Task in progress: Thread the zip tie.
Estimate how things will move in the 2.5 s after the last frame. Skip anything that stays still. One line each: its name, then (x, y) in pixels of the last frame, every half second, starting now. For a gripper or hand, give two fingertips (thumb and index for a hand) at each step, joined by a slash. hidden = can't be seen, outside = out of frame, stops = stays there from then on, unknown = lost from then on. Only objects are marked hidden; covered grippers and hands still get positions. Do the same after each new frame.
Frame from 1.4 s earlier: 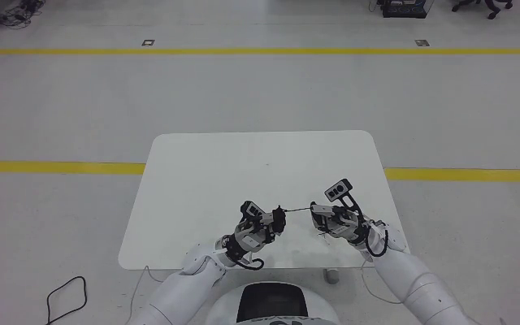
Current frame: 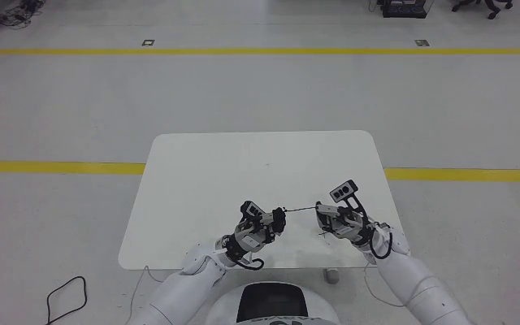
black zip tie: (299, 210) (300, 209) (301, 209) (298, 211) (295, 214) (288, 219)
hand on the right: (317, 208)/(318, 203) (319, 207)/(321, 202) (322, 206)/(323, 201) (330, 206)/(330, 199) (339, 206)/(336, 197) (338, 207)/(337, 199)
robot's right gripper: (316, 207)/(316, 207) (318, 206)/(318, 206) (321, 205)/(320, 205) (332, 201)/(331, 201) (362, 189)/(332, 202) (379, 186)/(331, 203)

